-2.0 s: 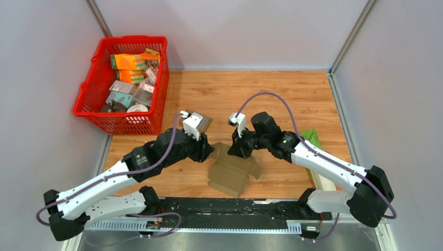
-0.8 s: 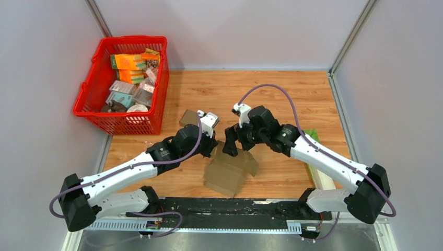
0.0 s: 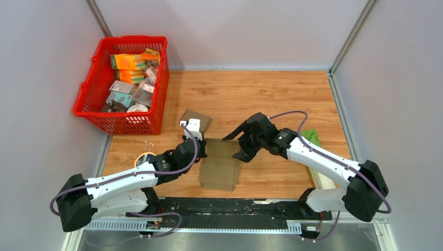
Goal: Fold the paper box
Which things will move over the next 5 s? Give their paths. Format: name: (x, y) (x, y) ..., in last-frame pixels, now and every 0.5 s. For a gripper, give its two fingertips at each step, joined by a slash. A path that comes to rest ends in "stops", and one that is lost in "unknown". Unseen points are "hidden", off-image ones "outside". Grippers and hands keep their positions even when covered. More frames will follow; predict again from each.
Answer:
foldable brown cardboard box: (221, 164) (223, 165) (225, 166) (227, 167) (231, 164) (229, 154) (228, 153) (230, 153) (232, 154) stops
robot's left gripper: (206, 140)/(206, 140) (207, 142)/(207, 142) (208, 143)/(208, 143) (209, 145)/(209, 145) (204, 152)/(209, 154) (193, 159)/(200, 161) (191, 161)/(198, 163) (198, 159)/(205, 163) (206, 156)/(212, 160) (208, 154)/(215, 159) (207, 153)/(215, 157)
robot's right gripper: (224, 139)/(233, 154) (218, 138)/(223, 149) (218, 140)/(219, 144) (217, 143)/(217, 143) (222, 150)/(222, 150) (217, 139)/(217, 139) (216, 145)/(216, 145) stops

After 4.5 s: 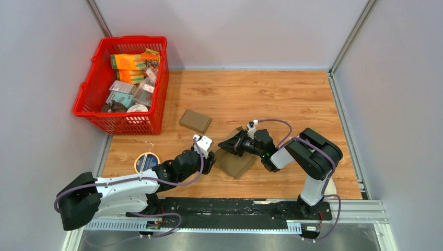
foldable brown cardboard box: (234, 155) (235, 156) (236, 156) (238, 159) (235, 164) (235, 166) (234, 166) (231, 166) (228, 166) stops
robot's left gripper: (208, 154)/(215, 159) (208, 153)/(215, 157) (212, 153)/(217, 156) (215, 156)/(220, 157) (215, 149)/(215, 149) (216, 152)/(217, 152) (217, 150)/(217, 150) (211, 152)/(211, 152) stops
robot's right gripper: (219, 144)/(219, 144) (219, 144)/(219, 144) (220, 145)/(220, 145) (224, 148)/(224, 148) (224, 147)/(224, 147) (226, 149)/(226, 149) (227, 148)/(227, 148) (231, 153)/(238, 162) (249, 150)/(252, 150) (247, 152)/(247, 152) (241, 150)/(241, 150)

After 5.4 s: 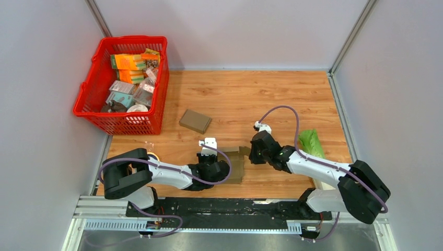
robot's right gripper: (250, 157)/(250, 157) (240, 156)/(240, 156) (235, 157)/(235, 157) (237, 168)/(237, 168) (243, 153)/(255, 151) (243, 155)/(249, 152) (241, 154)/(241, 154) (241, 155)/(241, 155) (239, 156)/(251, 153) (244, 158)/(250, 155) (236, 153)/(241, 150)

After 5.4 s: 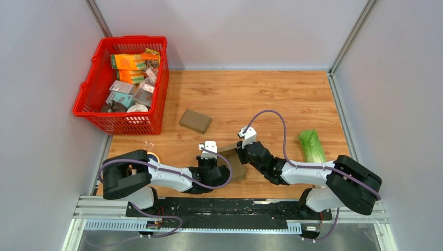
foldable brown cardboard box: (227, 165) (223, 165) (221, 167) (220, 167) (220, 170) (221, 171) (223, 169) (223, 168) (218, 164) (216, 163) (211, 170)
robot's left gripper: (210, 155)/(210, 155) (208, 156)/(208, 156) (207, 156)/(207, 156) (204, 158)/(204, 158) (201, 161)/(204, 160) (208, 165)/(219, 173) (230, 169)/(237, 185) (236, 177)/(236, 177) (230, 154)/(230, 154) (217, 142)/(217, 142) (214, 151)/(214, 151)
robot's right gripper: (236, 149)/(237, 148) (236, 149)/(236, 149) (232, 154)/(246, 151) (238, 177)/(255, 175) (235, 178)/(237, 178) (243, 170)/(243, 170) (243, 175)/(243, 175) (242, 168)/(247, 173) (250, 152)/(266, 152) (228, 176)/(243, 161) (226, 173)/(240, 160)

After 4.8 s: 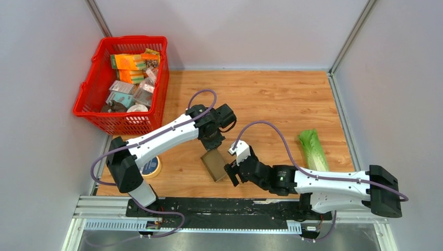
foldable brown cardboard box: (215, 164) (210, 175) (214, 180) (221, 177) (225, 169) (227, 166) (228, 168) stops
robot's left gripper: (215, 147)/(215, 147) (215, 154)/(215, 154) (220, 159)/(220, 159) (223, 158)/(223, 158) (208, 158)/(222, 153) (205, 148)/(218, 155) (216, 138)/(224, 148) (225, 146)/(226, 147) (217, 141)/(225, 150) (223, 151)/(225, 155) (219, 149)/(221, 152)
robot's right gripper: (228, 172)/(242, 160) (223, 175)/(236, 159) (225, 184)/(232, 168) (226, 175)/(230, 169) (234, 166)/(237, 162) (233, 166)/(239, 160) (233, 171)/(239, 164) (234, 167)/(239, 162) (232, 163)/(236, 160) (230, 159)/(232, 157) (234, 161)/(246, 151)

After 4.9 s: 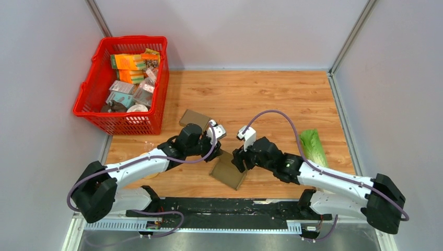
robot's left gripper: (219, 149)/(221, 153) (219, 152)/(219, 152) (218, 154)/(218, 154) (216, 155)/(216, 155) (217, 155)/(217, 155) (217, 155)/(218, 157) (217, 157)/(219, 158) (216, 159)/(216, 160) (216, 156)/(217, 157) stops
robot's right gripper: (232, 161)/(243, 152) (242, 167)/(250, 163) (244, 168)/(248, 167) (244, 161)/(249, 159) (243, 159)/(243, 159) (248, 154)/(257, 150) (244, 153)/(247, 152) (246, 152)/(247, 152) (246, 154)/(246, 153) stops

